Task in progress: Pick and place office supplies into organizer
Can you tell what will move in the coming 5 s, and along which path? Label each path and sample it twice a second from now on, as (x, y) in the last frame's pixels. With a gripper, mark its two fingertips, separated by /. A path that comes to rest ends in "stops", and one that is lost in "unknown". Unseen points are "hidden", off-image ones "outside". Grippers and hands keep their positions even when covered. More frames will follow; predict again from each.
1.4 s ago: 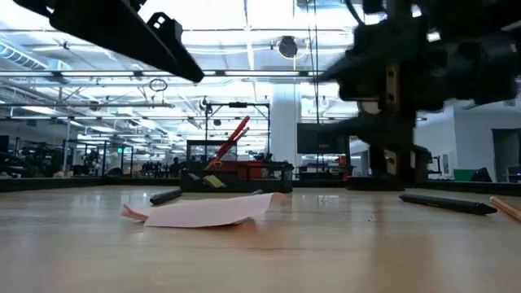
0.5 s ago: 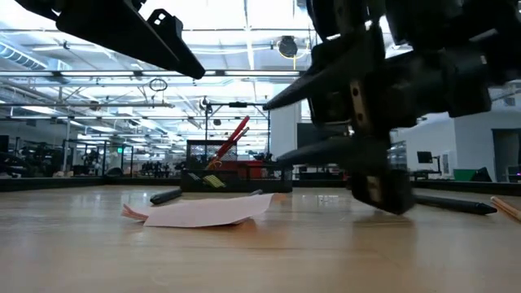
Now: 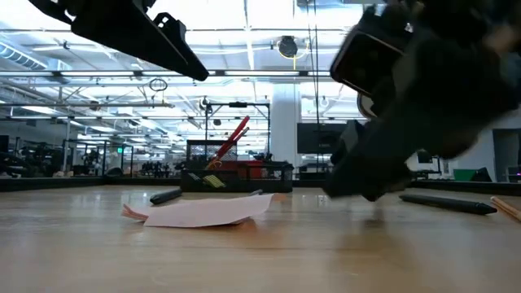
pink sticky notes: (207, 212) (207, 212) (207, 212) (207, 212) (204, 209) (199, 207) (199, 208) (199, 208) (199, 208) (199, 208) (189, 211)
robot's left gripper: (209, 79)/(187, 71) (218, 90)/(210, 83) (216, 95)/(210, 87) (215, 98)/(209, 89) (214, 99)/(208, 90) (212, 98)/(206, 87) (212, 98)/(206, 88) (212, 98)/(206, 87) (211, 96)/(202, 85) stops
robot's right gripper: (351, 167)/(326, 195) (333, 192)/(314, 179) (325, 177)/(324, 177) (313, 225)/(313, 224) (273, 201)/(273, 201) (261, 200)/(261, 200) (293, 220)/(292, 220) (269, 183)/(269, 188) (266, 179)/(269, 199) (263, 187)/(268, 205) (261, 191)/(266, 210)

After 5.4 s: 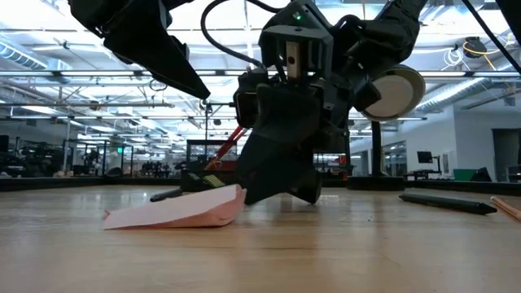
pink sticky notes: (182, 210) (179, 210) (174, 212) (159, 204) (181, 180) (203, 155) (235, 139) (267, 137) (276, 129) (276, 136) (271, 154)
robot's left gripper: (210, 98)/(201, 87) (210, 99)/(201, 87) (210, 99)/(200, 88) (210, 99)/(201, 89) (208, 100)/(199, 91) (209, 100)/(200, 91) (210, 99)/(201, 88) (212, 96)/(204, 85) (215, 99)/(211, 91) (218, 102)/(215, 96) (217, 103)/(212, 96)
robot's right gripper: (245, 189)/(250, 212) (238, 189)/(244, 210) (233, 189)/(238, 207) (234, 197)/(234, 198) (232, 193)/(232, 193) (246, 140)/(246, 140) (278, 125)/(278, 125) (293, 122)/(293, 122) (287, 99)/(287, 99) (295, 109)/(295, 109) (277, 131)/(277, 131)

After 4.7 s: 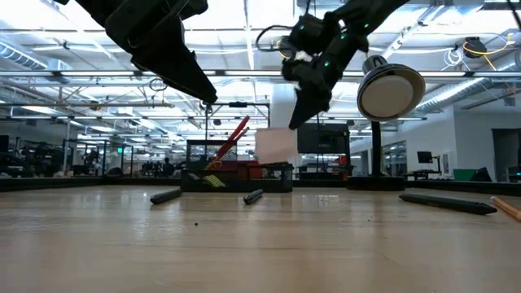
pink sticky notes: (275, 146) (269, 159) (263, 171) (262, 176) (262, 184) stops
robot's left gripper: (217, 102)/(215, 95) (217, 103)/(211, 96) (216, 104)/(210, 98) (216, 104)/(209, 99) (215, 104)/(208, 100) (219, 108)/(227, 93) (236, 86)/(254, 47) (238, 83)/(246, 51) (240, 83)/(242, 70) (237, 85)/(237, 74) (238, 85)/(237, 75)
robot's right gripper: (290, 125)/(290, 125) (277, 135)/(277, 135) (277, 148)/(277, 148) (268, 152)/(272, 156) (273, 145)/(276, 144) (289, 112)/(292, 115) (343, 157)/(343, 161) (357, 124)/(358, 140) (392, 160)/(401, 170) (428, 179)/(440, 186) (421, 187)/(431, 192)

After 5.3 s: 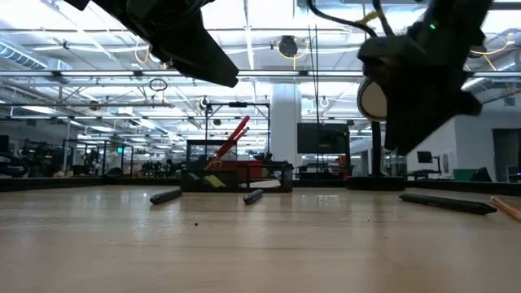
black pen: (448, 203) (448, 203) (448, 203) (448, 203) (450, 203) (447, 201) (411, 184) (368, 125) (340, 84) (321, 52) (282, 15)
robot's left gripper: (238, 85)/(237, 75) (235, 88)/(233, 80) (236, 87)/(234, 79) (237, 86)/(235, 77) (238, 85)/(236, 75) (241, 80)/(241, 69) (254, 59)/(257, 43) (256, 55)/(261, 33) (251, 15)/outside outside outside
robot's right gripper: (391, 149)/(401, 153) (407, 179)/(417, 176) (398, 169)/(411, 168) (417, 197)/(432, 196) (428, 208)/(434, 208) (418, 204)/(421, 203) (385, 182)/(387, 182) (334, 116)/(335, 117) (330, 84)/(331, 85) (306, 51)/(307, 52) (268, 7)/(269, 9)

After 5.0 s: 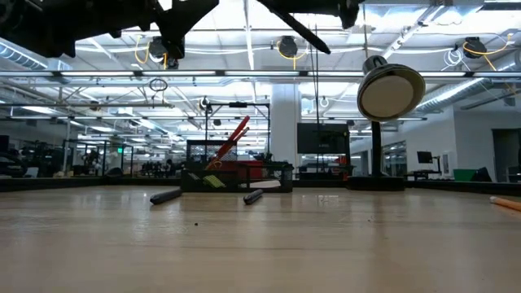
black pen: (282, 15) (260, 19) (248, 28) (247, 24) (247, 23) (247, 23) (246, 24) (246, 26) (242, 30) (232, 35) (222, 49)
robot's left gripper: outside (221, 7)/outside (221, 11)/outside (222, 12)/outside (242, 8)/outside (242, 19)/outside (241, 15)/outside (241, 11)/(240, 3) (240, 22)/(240, 15) (236, 27)/(236, 22) (216, 47)/(217, 43)
robot's right gripper: (268, 7)/(269, 9) (248, 9)/(248, 11) (238, 19)/(239, 21) (236, 13)/(236, 15) (235, 12)/(236, 14) (236, 15)/(237, 16) (236, 14)/(237, 16) (235, 14)/(237, 18) (245, 36)/(248, 40) (284, 64)/(287, 66) (312, 58)/(315, 60)

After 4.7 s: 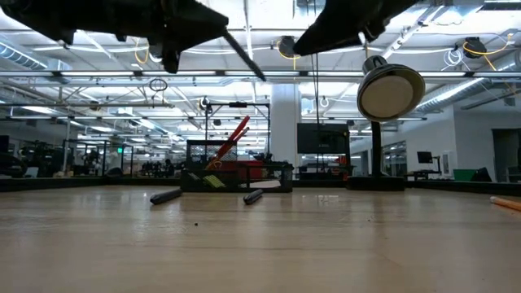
black pen: (228, 37) (219, 57) (209, 77) (202, 97) (205, 120) (206, 141) (208, 152) (212, 151) (216, 150) stops
robot's left gripper: (228, 28)/(228, 21) (212, 52)/(214, 48) (199, 76)/(202, 74) (200, 89)/(204, 87) (211, 101)/(215, 100) (209, 121)/(212, 120) (210, 145)/(214, 144) (205, 143)/(220, 139) (211, 90)/(224, 75) (214, 42)/(217, 21) (223, 40)/(224, 19)
robot's right gripper: (294, 53)/(298, 54) (318, 74)/(320, 76) (309, 65)/(312, 68) (308, 61)/(311, 65) (309, 64)/(311, 67) (309, 64)/(311, 67) (309, 64)/(311, 67) (309, 64)/(311, 68) (315, 80)/(317, 84) (332, 82)/(329, 90) (402, 88)/(398, 102)

